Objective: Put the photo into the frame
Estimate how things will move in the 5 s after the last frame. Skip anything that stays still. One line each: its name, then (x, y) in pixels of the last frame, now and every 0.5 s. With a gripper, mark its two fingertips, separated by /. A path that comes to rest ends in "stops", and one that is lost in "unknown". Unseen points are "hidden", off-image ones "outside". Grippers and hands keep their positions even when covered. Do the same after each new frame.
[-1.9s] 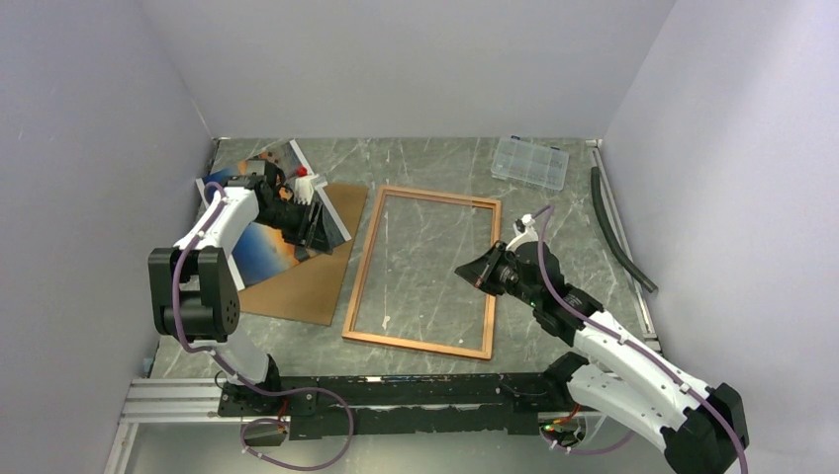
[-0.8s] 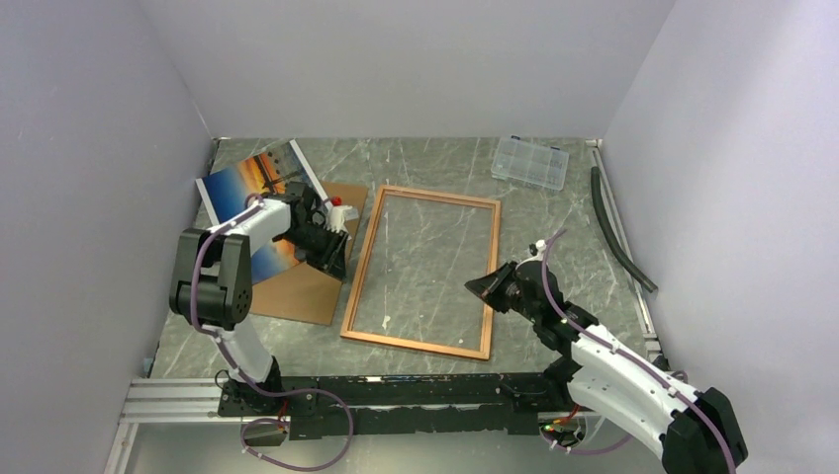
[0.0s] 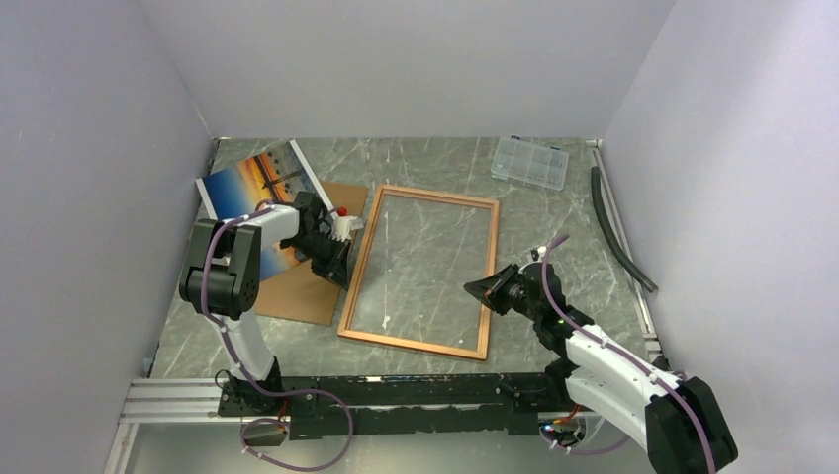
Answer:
robot's right gripper: (466, 285)/(466, 285) (463, 280)/(463, 280) (460, 273)/(460, 273) (459, 270)/(459, 270) (458, 263)/(458, 263) (459, 286)/(459, 286) (455, 288)/(470, 300) (463, 281)/(479, 292) (468, 279)/(476, 285) (461, 269)/(471, 277) (466, 267)/(467, 268)

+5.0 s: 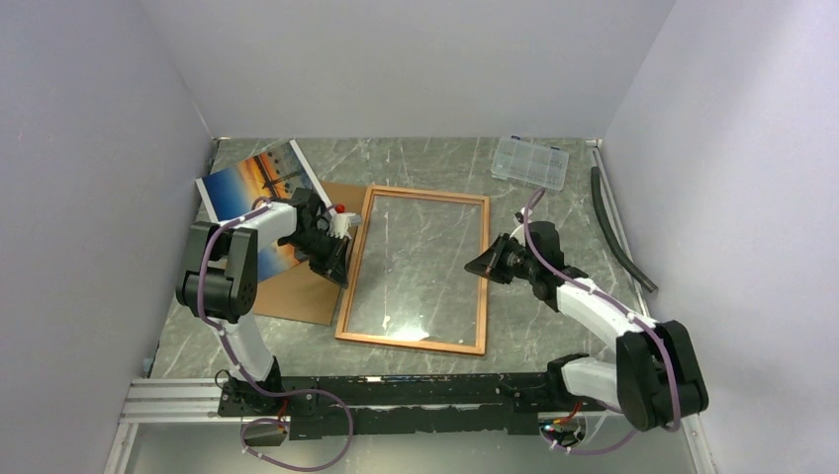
robot's right gripper: (467, 266)/(467, 267) (468, 266)/(468, 266) (462, 256)/(463, 256) (455, 248)/(455, 248) stops

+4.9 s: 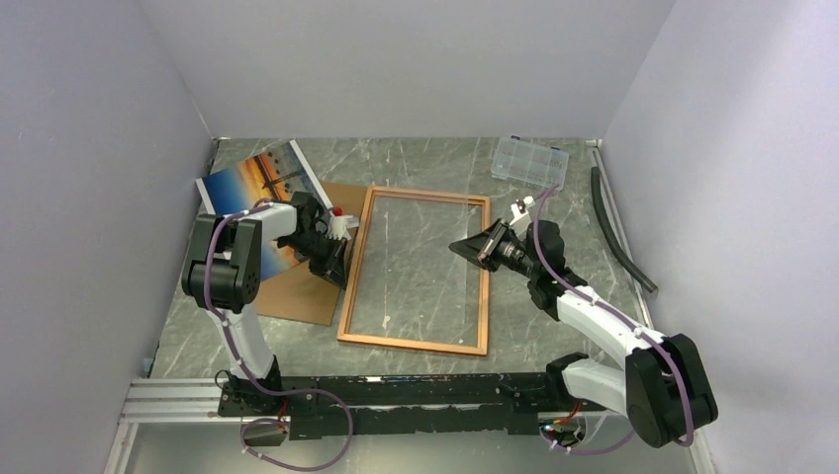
robot's right gripper: (451, 245)/(451, 246) (449, 244)/(449, 244) (445, 241)/(445, 242) (439, 239)/(439, 239) (448, 241)/(448, 242) (453, 245)/(453, 245) (461, 256)/(461, 256) (461, 261)/(462, 262) (458, 262)/(469, 268) (458, 261)/(483, 270) (463, 256)/(495, 265)

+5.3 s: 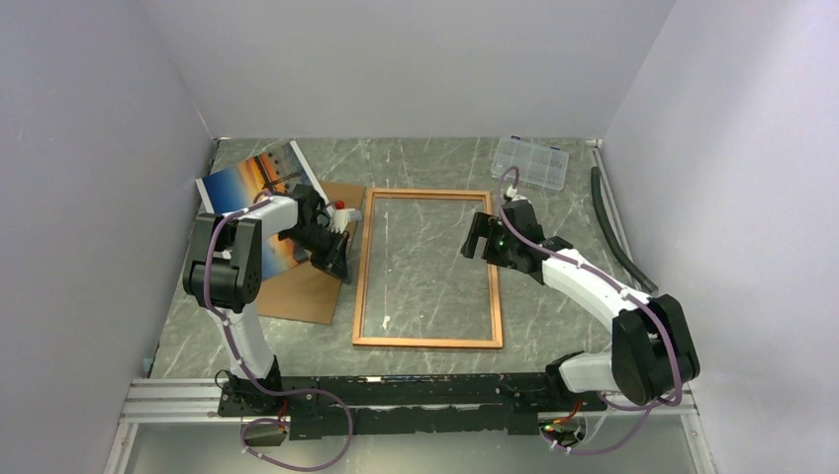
robot's left gripper: (349, 281)/(349, 281) (256, 228)/(277, 229) (210, 261)/(234, 259) (224, 273)/(245, 271) (227, 273)/(245, 273) (229, 272)/(244, 273) (253, 269)/(265, 270) (238, 256)/(252, 257) (236, 253)/(249, 254) stops
robot's right gripper: (463, 250)/(496, 258) (369, 215)/(404, 214) (325, 232)/(355, 229) (329, 237)/(359, 235) (335, 242)/(365, 240) (333, 238)/(356, 239) (335, 237)/(356, 239) (337, 233)/(360, 236) (345, 221)/(370, 226) (347, 213)/(372, 217) (342, 211)/(364, 214)

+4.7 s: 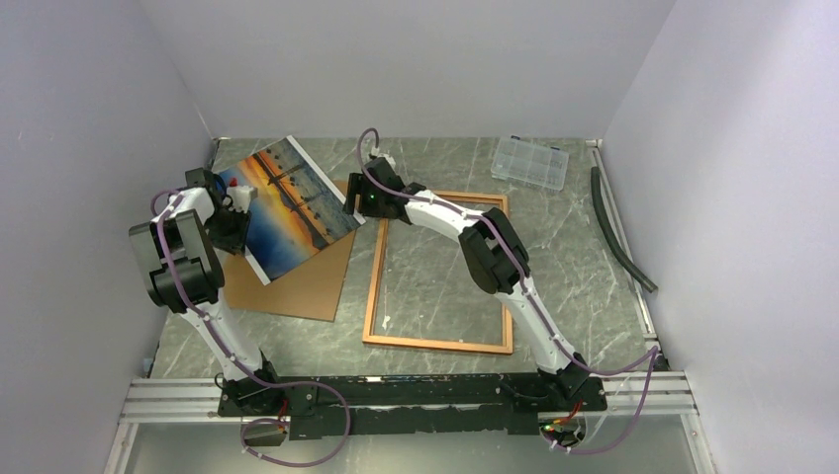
sunset photo: (281, 207) (281, 208) (282, 210) (285, 211) (285, 211) (298, 205) (411, 134) (464, 210) (458, 268) stops
robot's left gripper: (238, 253)/(245, 254) (238, 253)/(245, 254) (239, 253)/(245, 254) (240, 253)/(245, 254) (240, 253)/(245, 254) (233, 256)/(257, 261) (216, 237)/(249, 241) (222, 242)/(254, 246) stops
robot's right gripper: (346, 210)/(371, 213) (339, 216)/(360, 219) (340, 224)/(359, 230) (331, 213)/(346, 222) (340, 217)/(346, 221) (355, 219)/(356, 219) (425, 162)/(425, 162) (431, 233)/(431, 233) (418, 281)/(418, 280) (405, 282)/(405, 282) (416, 293)/(417, 293)

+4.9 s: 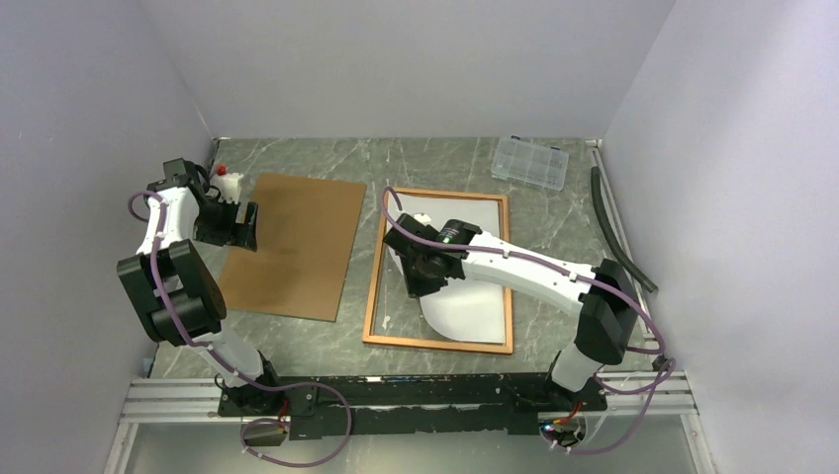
brown backing board: (294, 244) (294, 244) (294, 244) (294, 244) (294, 244) (294, 244) (299, 244) (299, 242) (291, 229) (297, 228) (312, 196)
robot's left gripper: (225, 244)/(256, 248) (225, 244)/(257, 248) (226, 246)/(257, 250) (218, 242)/(250, 247) (187, 244)/(218, 248) (202, 255)/(223, 256) (223, 256)/(236, 256) (232, 257)/(237, 257) (238, 259)/(241, 259) (240, 257)/(257, 260) (274, 209)/(294, 241)
robot's right gripper: (416, 293)/(417, 293) (413, 292)/(414, 292) (393, 297)/(428, 288) (369, 276)/(408, 267) (323, 257)/(359, 251) (326, 259)/(361, 258) (325, 251)/(358, 256) (328, 244)/(356, 256) (309, 219)/(326, 232) (323, 236)/(324, 237) (333, 208)/(333, 209)

